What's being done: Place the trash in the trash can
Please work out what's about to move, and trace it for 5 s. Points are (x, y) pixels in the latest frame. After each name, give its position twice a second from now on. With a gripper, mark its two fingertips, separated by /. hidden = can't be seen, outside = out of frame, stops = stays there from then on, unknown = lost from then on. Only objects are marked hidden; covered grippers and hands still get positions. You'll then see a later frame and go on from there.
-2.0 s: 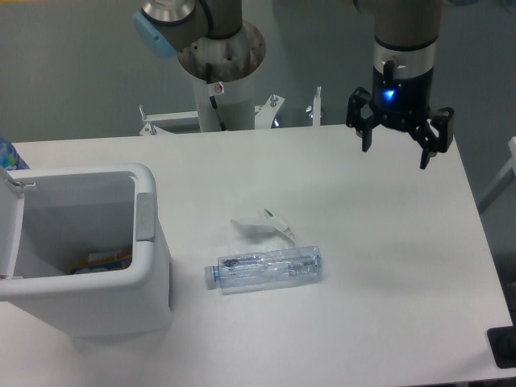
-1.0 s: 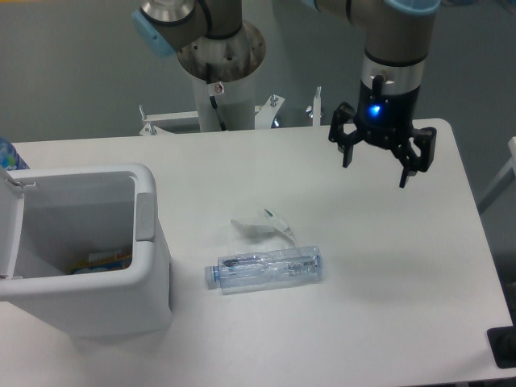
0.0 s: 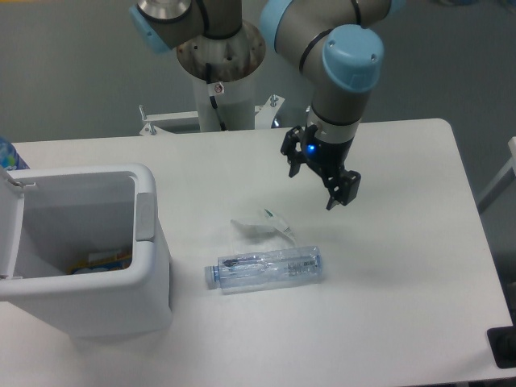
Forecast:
white plastic wrapper: (264, 228) (264, 228) (264, 228) (264, 228) (264, 228) (264, 228) (264, 228) (264, 228) (266, 229) (272, 226) (280, 220)
gripper: (330, 205)/(295, 175) (312, 210)/(281, 178) (311, 210)/(280, 178) (309, 210)/(278, 177) (298, 213)/(269, 180) (287, 220)/(261, 185) (269, 232)/(247, 196) (263, 235)/(243, 200) (256, 227)/(248, 215) (259, 214)/(259, 214) (265, 200)/(265, 200)

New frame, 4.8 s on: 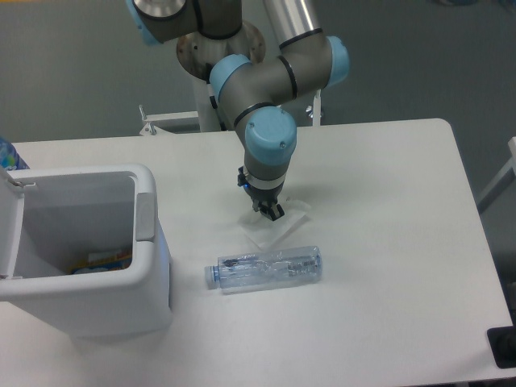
white plastic wrapper: (274, 223) (288, 215) (298, 217) (283, 232) (231, 230) (147, 209) (79, 212) (76, 235) (109, 254) (116, 258) (115, 257)
gripper: (258, 208)/(258, 208) (277, 189)/(277, 189) (285, 196)/(285, 196) (276, 209)/(276, 209) (219, 221)/(219, 221) (124, 166)/(124, 166) (45, 183)/(45, 183) (44, 211)/(30, 202) (65, 219)/(11, 179) (110, 218)/(50, 188) (207, 234)/(144, 216)

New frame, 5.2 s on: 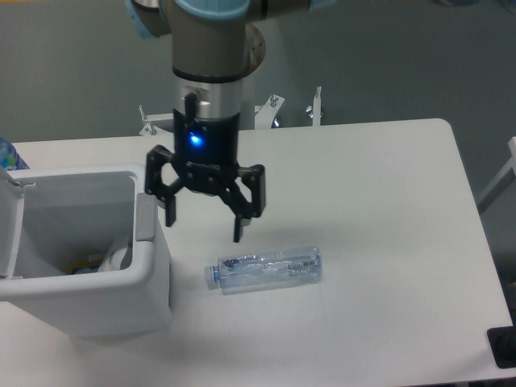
gripper: (235, 239)/(174, 226) (279, 258)/(232, 230) (277, 274)/(248, 235) (278, 273)/(252, 233) (275, 278)/(250, 238) (262, 292)/(239, 251) (241, 295)/(220, 255) (223, 288)/(205, 248) (221, 295)/(204, 256) (216, 297)/(200, 258) (216, 295)/(202, 259)

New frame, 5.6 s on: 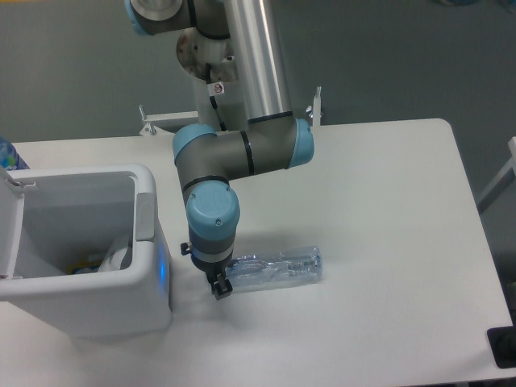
clear plastic bottle: (265, 269) (265, 269) (265, 269) (265, 270) (265, 269) (265, 264) (272, 264) (292, 257) (306, 260) (312, 266) (308, 271)
gripper: (218, 291)/(206, 261) (218, 292)/(206, 263) (218, 293)/(206, 266) (218, 293)/(208, 270) (217, 292)/(209, 273) (216, 290)/(210, 275) (222, 293)/(214, 278) (252, 289)/(240, 275) (269, 297)/(254, 283) (282, 303)/(264, 290) (289, 311)/(268, 299)

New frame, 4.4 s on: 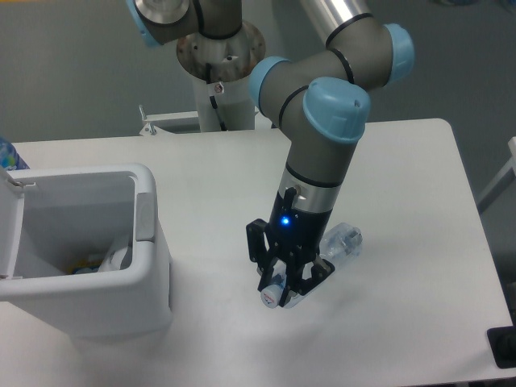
clear plastic bottle: (312, 265) (310, 271) (299, 276) (260, 273) (207, 261) (120, 223) (68, 208) (62, 224) (64, 238) (110, 233) (125, 233)
gripper: (283, 303)/(266, 290) (289, 311)/(268, 299) (287, 313)/(264, 303) (254, 304)/(228, 293) (189, 292)/(159, 279) (80, 225)/(48, 209) outside (7, 244)/outside (22, 257)/outside (57, 269)/outside (179, 271)/(104, 255)

